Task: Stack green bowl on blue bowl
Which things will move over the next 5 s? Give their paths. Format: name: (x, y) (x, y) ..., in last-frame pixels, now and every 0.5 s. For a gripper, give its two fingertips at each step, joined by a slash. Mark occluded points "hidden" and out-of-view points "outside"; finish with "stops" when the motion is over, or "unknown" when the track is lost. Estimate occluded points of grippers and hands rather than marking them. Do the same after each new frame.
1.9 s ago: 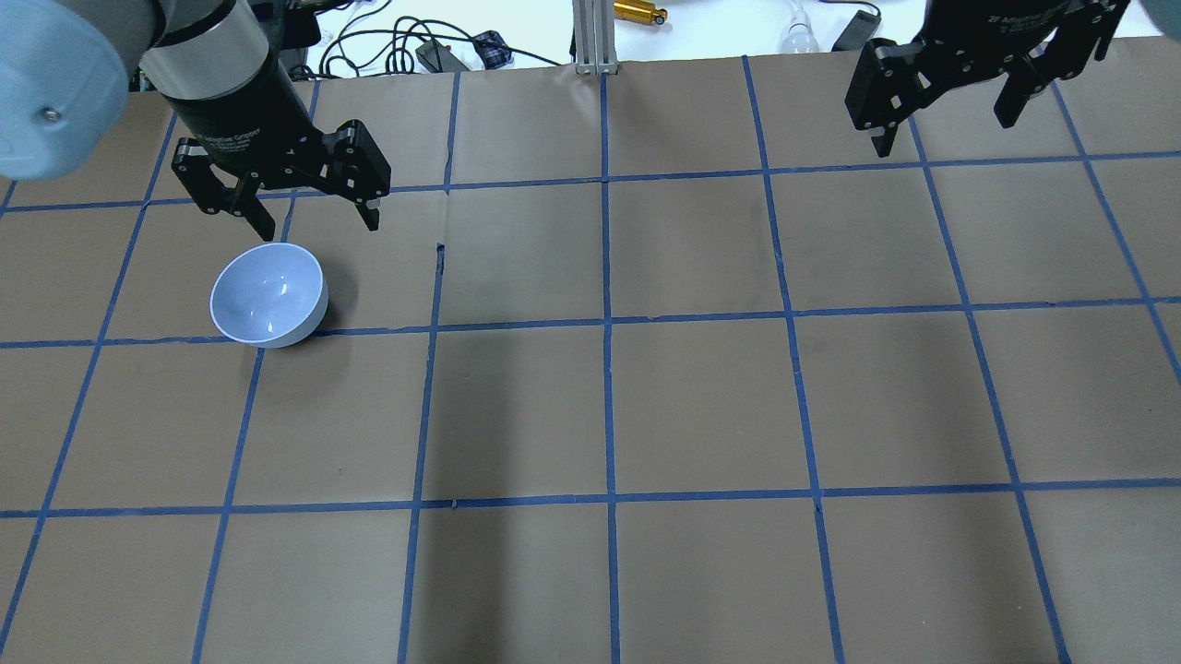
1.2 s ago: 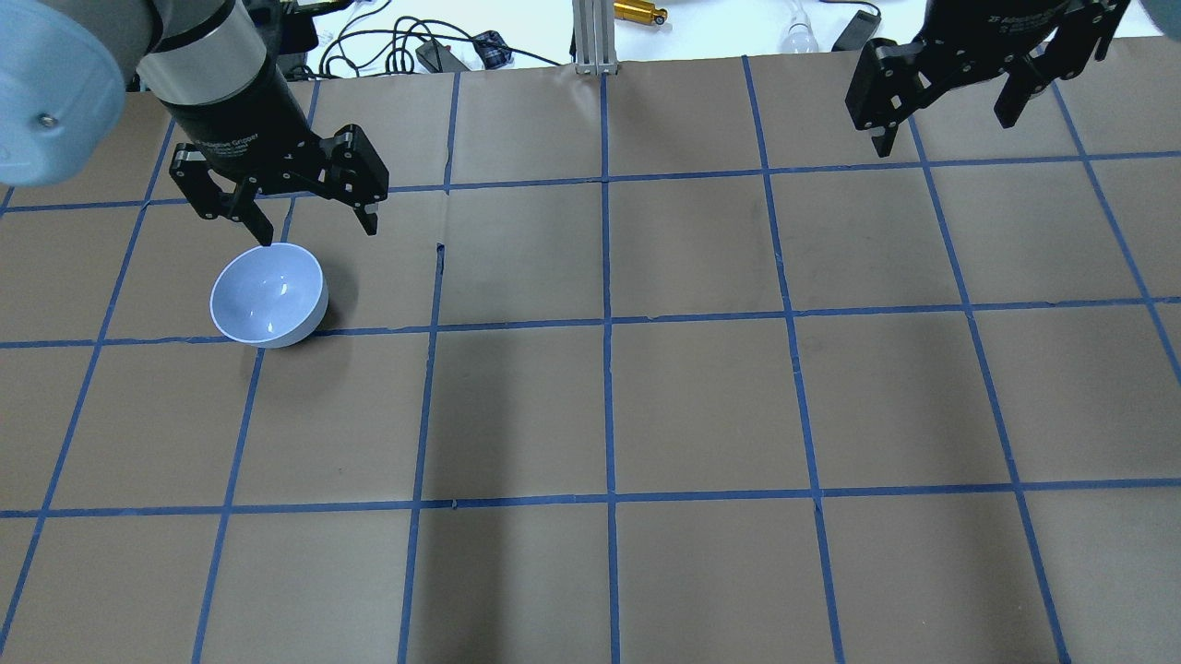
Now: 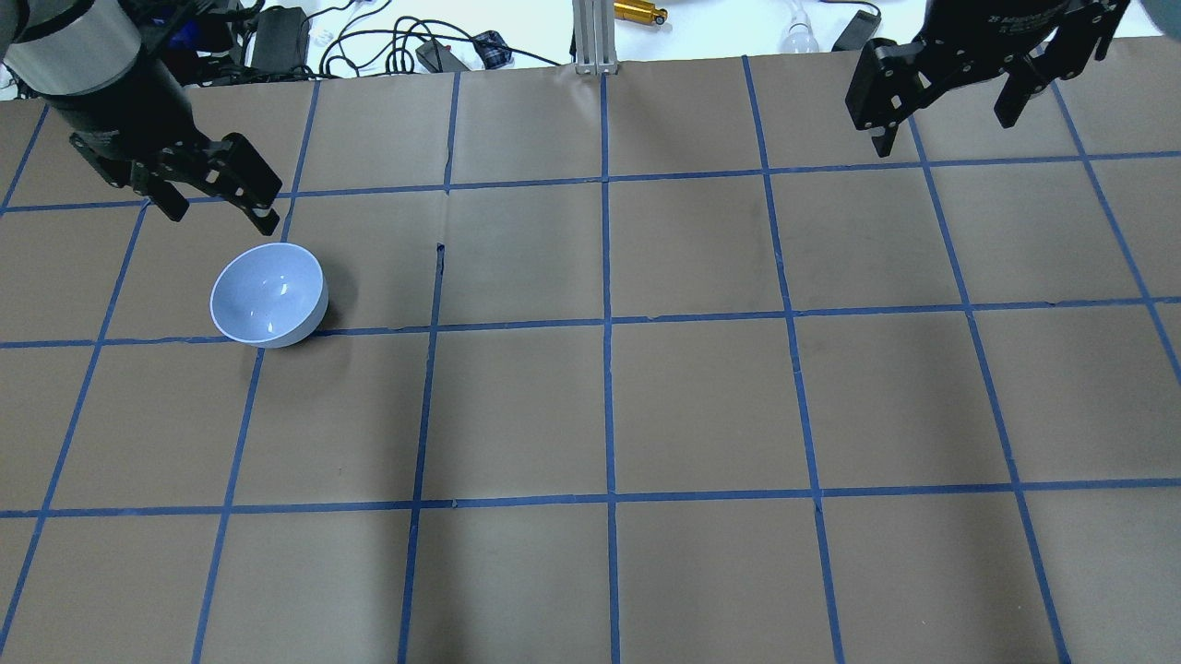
robot's left gripper: (189, 218)/(272, 230) (91, 219)/(160, 244) (19, 230)/(86, 255) outside/(42, 278) outside outside outside outside outside outside outside

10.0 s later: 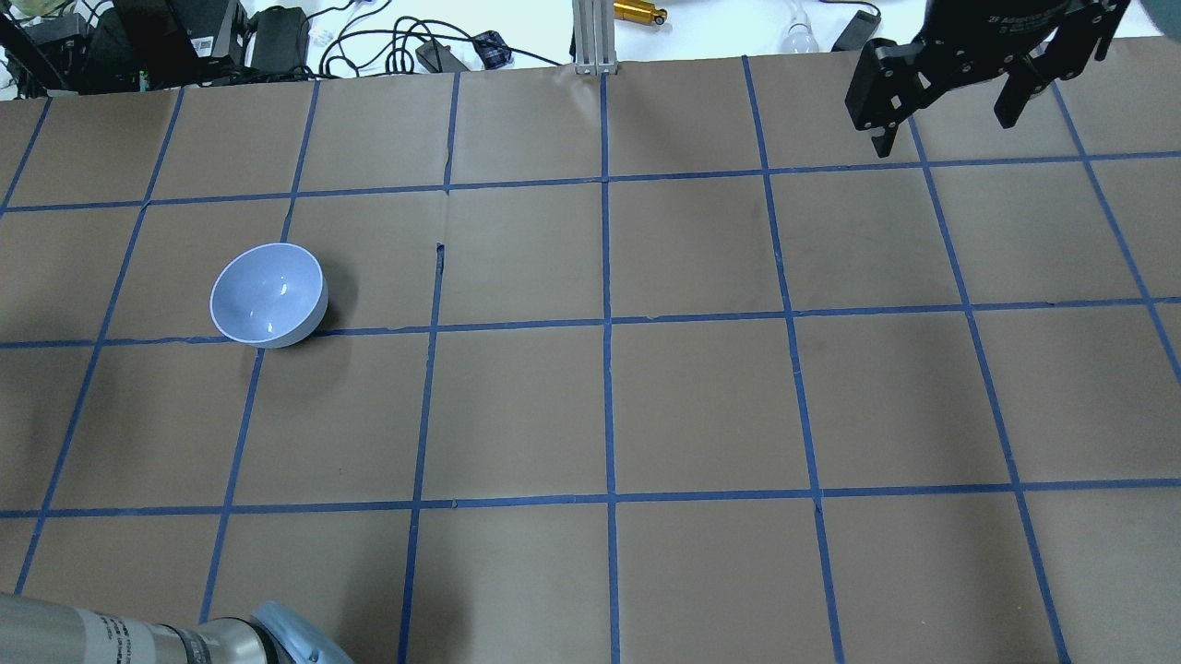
green bowl: hidden hidden hidden (205, 184) (237, 237) (249, 259) (254, 268) (259, 278) (264, 289) stops
robot's left gripper: outside (27, 304)/(29, 307) (142, 237)/(144, 240) (247, 225)/(249, 227) (281, 273)/(283, 275) (290, 295)/(292, 298) (288, 295)/(291, 298) (257, 263)/(299, 296) (221, 221)/(286, 237) (254, 214)/(335, 207) (286, 240)/(374, 234)

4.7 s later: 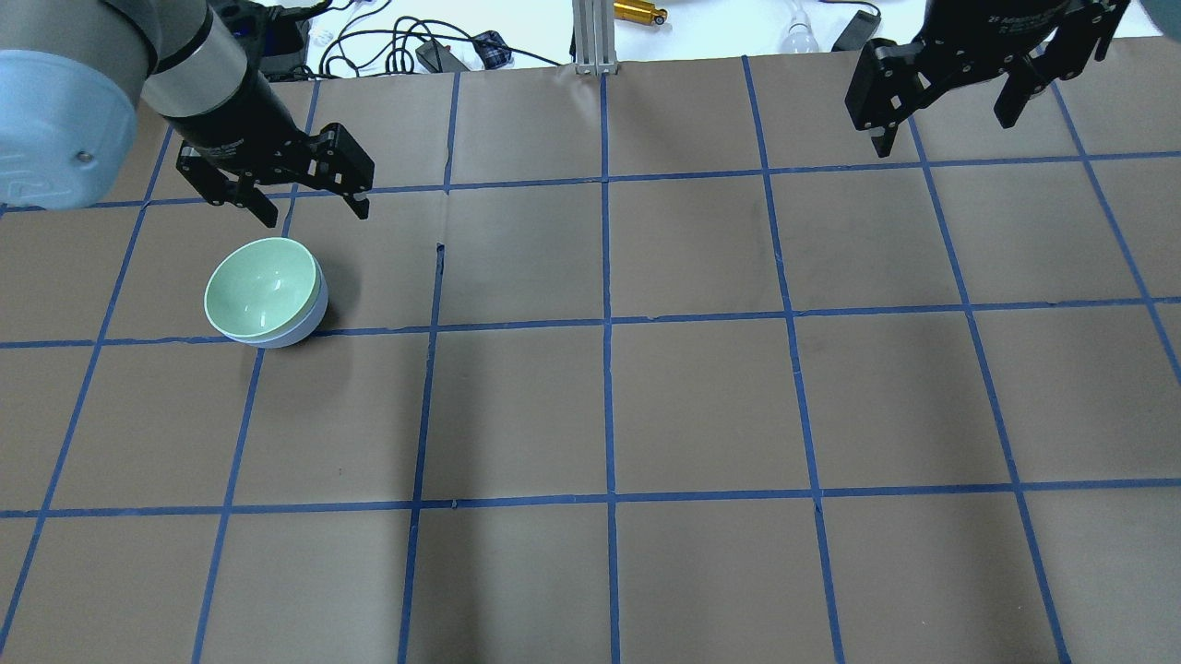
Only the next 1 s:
robot's left gripper: (279, 222)/(363, 214) (283, 247)/(372, 243) (276, 253)/(366, 249)

